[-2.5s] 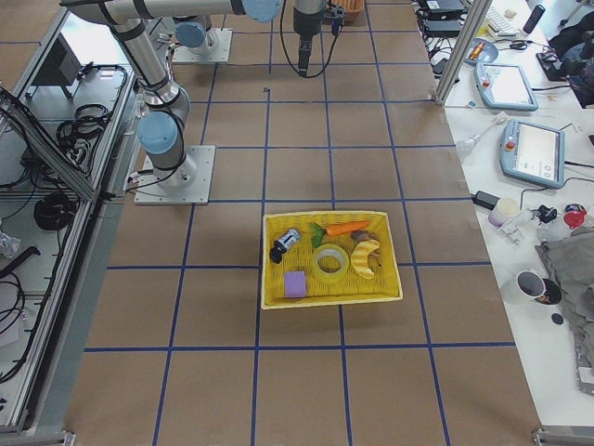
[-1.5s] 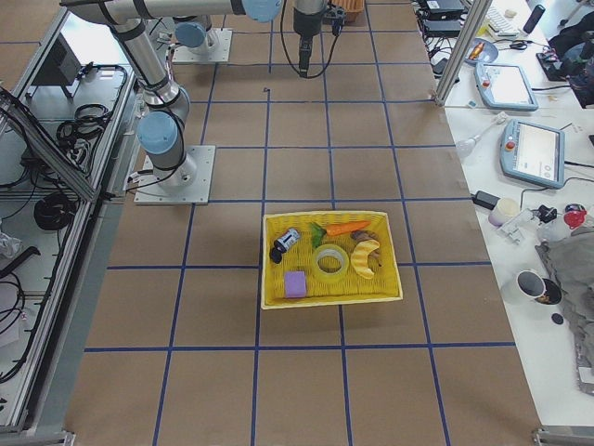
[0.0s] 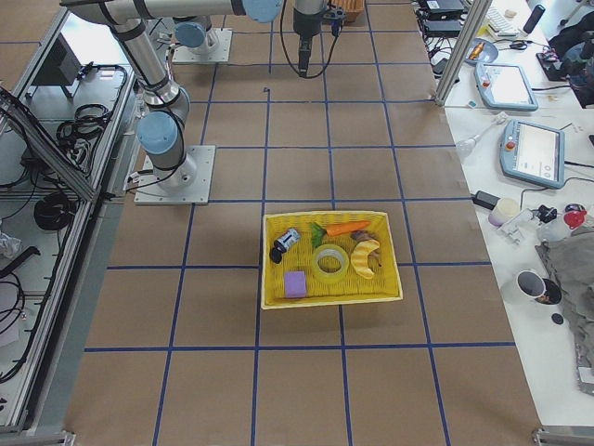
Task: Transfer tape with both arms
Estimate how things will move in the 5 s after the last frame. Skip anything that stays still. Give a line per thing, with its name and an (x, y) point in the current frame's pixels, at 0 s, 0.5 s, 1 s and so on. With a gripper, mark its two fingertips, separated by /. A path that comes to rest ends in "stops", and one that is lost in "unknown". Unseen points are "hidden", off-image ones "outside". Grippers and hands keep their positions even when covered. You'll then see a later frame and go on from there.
yellow tape roll: (329, 263) (329, 263) (329, 263) (329, 263) (329, 263) (329, 263) (329, 263) (329, 263) (330, 263) (333, 256) (335, 222)
robot's right gripper: (305, 57)/(303, 76) (305, 58)/(303, 77) (307, 60)/(304, 79) (327, 83)/(322, 102) (345, 162)/(341, 186) (344, 215)/(341, 239) (339, 232)/(337, 256) (336, 239)/(333, 261) (333, 245)/(331, 260) (333, 248)/(333, 254) (339, 208)/(339, 213)

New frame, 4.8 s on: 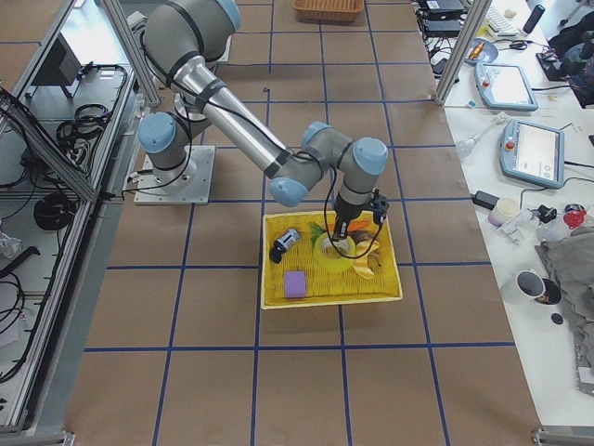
yellow tape roll: (334, 253) (337, 180) (340, 114) (346, 106) (350, 100) stops
robot's left gripper: outside outside outside outside outside outside outside outside/(343, 7) (352, 40)/(356, 49) (354, 69)/(360, 79) (352, 83)/(356, 91)
robot's right gripper: (336, 234)/(335, 240) (346, 156)/(345, 160) (345, 100)/(343, 103) (356, 89)/(354, 92) (356, 89)/(353, 92) (356, 85)/(354, 88) (358, 71)/(350, 84) (353, 67)/(347, 83) (323, 70)/(321, 89) (309, 69)/(306, 88) (311, 70)/(309, 88)

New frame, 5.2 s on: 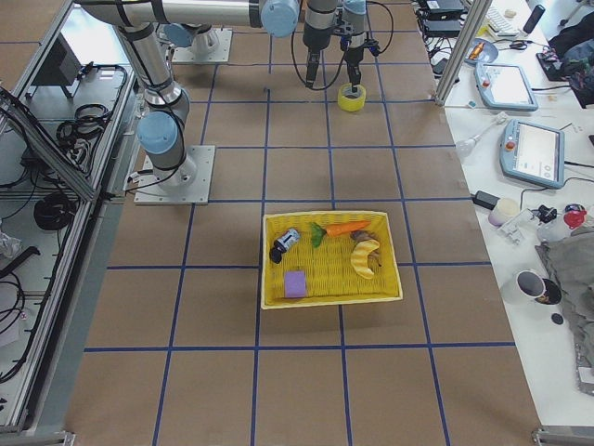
robot's left gripper: (352, 85)/(356, 91) (356, 70)/(357, 72) (356, 18)/(356, 20) outside outside outside outside outside outside outside outside

